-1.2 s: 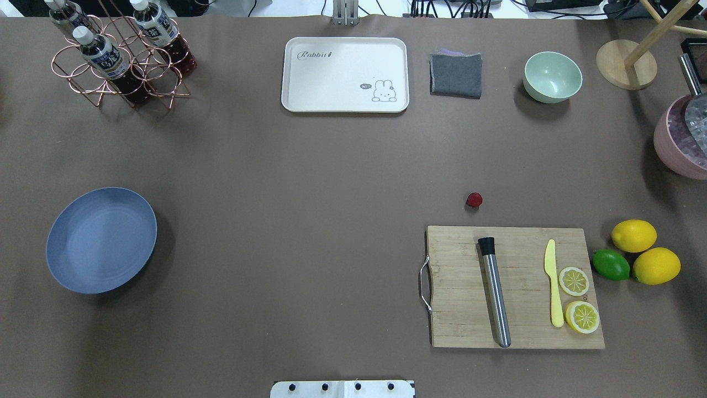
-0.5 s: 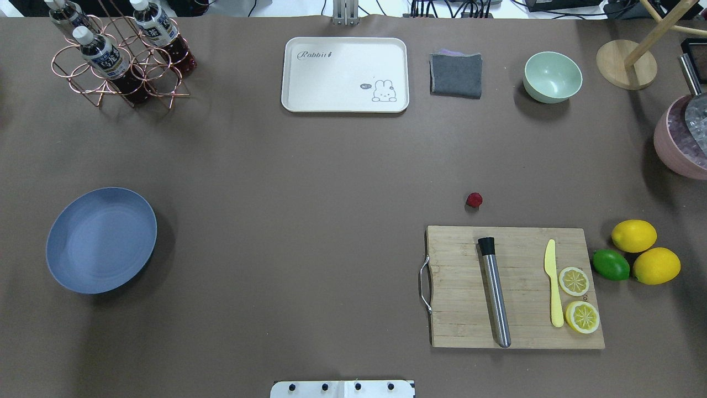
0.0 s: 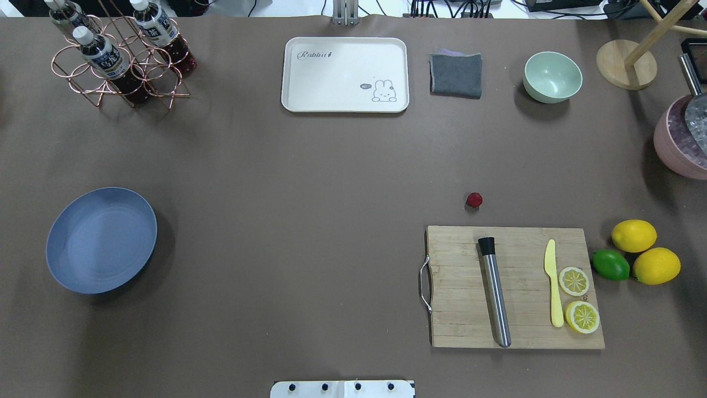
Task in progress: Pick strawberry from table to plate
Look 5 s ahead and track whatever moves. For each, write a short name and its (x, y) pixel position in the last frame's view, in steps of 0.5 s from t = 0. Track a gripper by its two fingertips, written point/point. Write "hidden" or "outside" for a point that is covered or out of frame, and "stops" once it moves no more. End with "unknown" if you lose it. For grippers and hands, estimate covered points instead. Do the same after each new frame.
blue plate: (102, 240) (102, 240) (102, 240) (102, 240) (102, 240) (102, 240) (104, 236) (118, 222) (159, 215) (234, 224) (308, 234)
robot's left gripper: outside outside outside outside outside/(29, 215) (38, 210)/(71, 211) (55, 221)/(73, 221) (64, 224)/(67, 224) (101, 214)/(103, 214) (217, 219)/(218, 219) (290, 245)/(291, 244)
robot's right gripper: outside outside outside outside outside outside outside outside (661, 132)/(698, 124) (567, 143)/(605, 139) (493, 176)/(532, 174)

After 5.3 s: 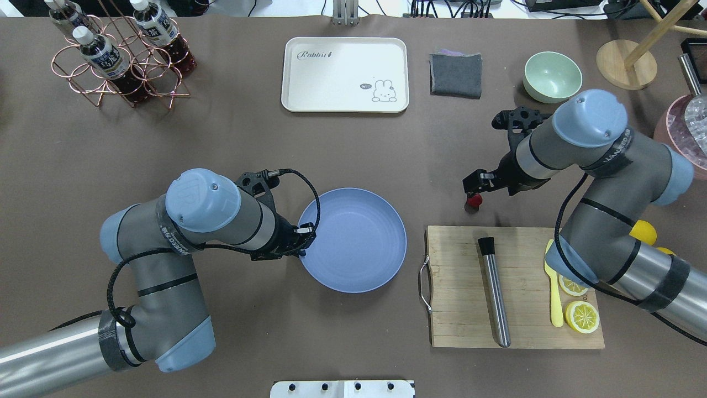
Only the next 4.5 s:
red strawberry: (474, 200) hidden hidden hidden hidden hidden hidden (359, 263) stops
robot's left gripper: (300, 252)/(302, 251) (291, 254)/(314, 246) (280, 255)/(319, 239) (280, 251)/(319, 234) (235, 215)/(272, 201) (181, 186)/(219, 176) (178, 185)/(217, 174) (177, 182)/(216, 171) (99, 152)/(142, 146) outside/(16, 156)
robot's right gripper: (468, 195)/(506, 192) (459, 207)/(495, 204) (466, 207)/(480, 206) (461, 187)/(472, 187) (400, 221)/(412, 221) (357, 273)/(368, 273) (351, 273)/(363, 272) (342, 250)/(386, 250) (464, 178)/(508, 176) (620, 152)/(659, 140)

